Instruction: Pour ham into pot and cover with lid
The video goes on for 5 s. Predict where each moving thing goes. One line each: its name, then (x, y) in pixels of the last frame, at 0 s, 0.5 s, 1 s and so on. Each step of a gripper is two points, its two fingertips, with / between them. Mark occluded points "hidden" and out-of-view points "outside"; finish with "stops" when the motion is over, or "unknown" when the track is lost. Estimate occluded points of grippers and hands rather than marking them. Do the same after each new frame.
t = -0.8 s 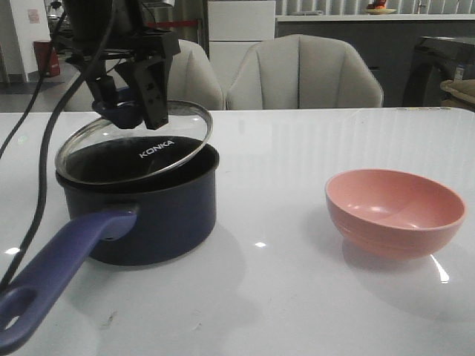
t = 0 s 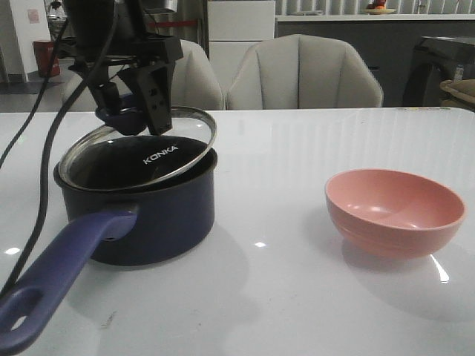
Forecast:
glass lid with blue knob: (137, 146) (131, 139) (131, 142) (133, 149) (135, 155) stops
black robot gripper: (117, 122)/(161, 131) (110, 116)/(154, 125) (108, 116)/(155, 125) (106, 117)/(157, 128) (104, 119)/(159, 130) (78, 84)/(135, 93) (0, 42)/(42, 49) outside outside outside outside

